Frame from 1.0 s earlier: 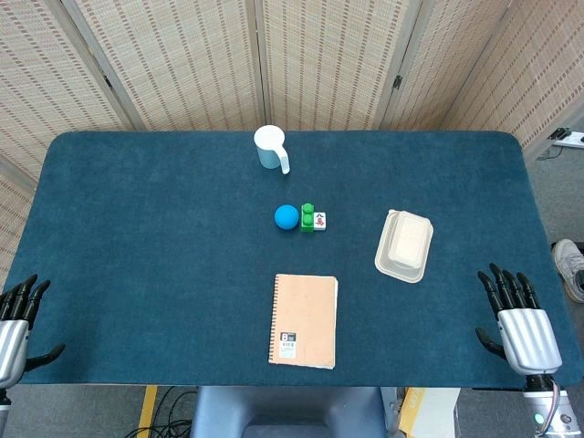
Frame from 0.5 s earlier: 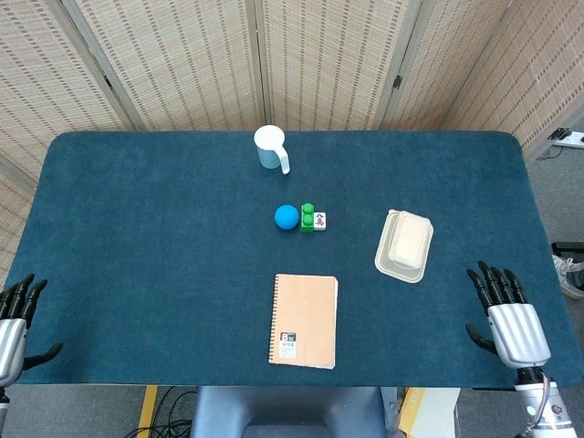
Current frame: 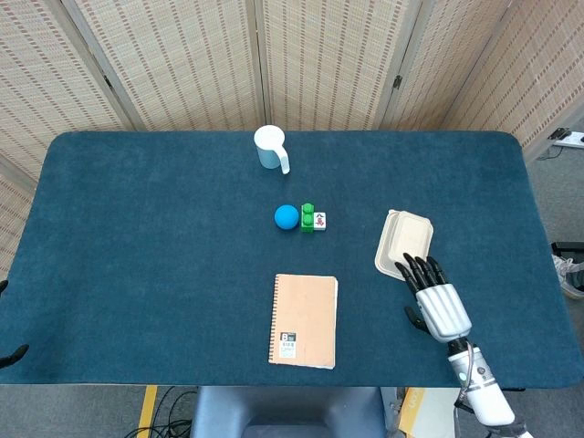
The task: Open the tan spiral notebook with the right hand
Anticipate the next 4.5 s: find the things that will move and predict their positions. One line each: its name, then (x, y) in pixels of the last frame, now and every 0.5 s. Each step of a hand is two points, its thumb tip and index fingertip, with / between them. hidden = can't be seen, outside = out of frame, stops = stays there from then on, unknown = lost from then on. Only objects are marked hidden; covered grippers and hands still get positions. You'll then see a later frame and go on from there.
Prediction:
tan spiral notebook: (304, 320) (304, 320) (304, 320) (304, 320) (299, 320) (286, 322) (272, 322) (252, 324) stops
left robot hand: (27, 346)/(7, 281) (5, 348)/(0, 284) outside outside outside outside outside outside outside (59, 340)/(44, 276)
right robot hand: (406, 308)/(396, 263) (362, 307)/(348, 265) (349, 307)/(333, 266) (339, 304)/(324, 264) (330, 301)/(316, 261) (306, 300)/(284, 259) (265, 297)/(235, 255) (243, 288)/(218, 248) (346, 280)/(335, 235) (473, 314)/(477, 261)

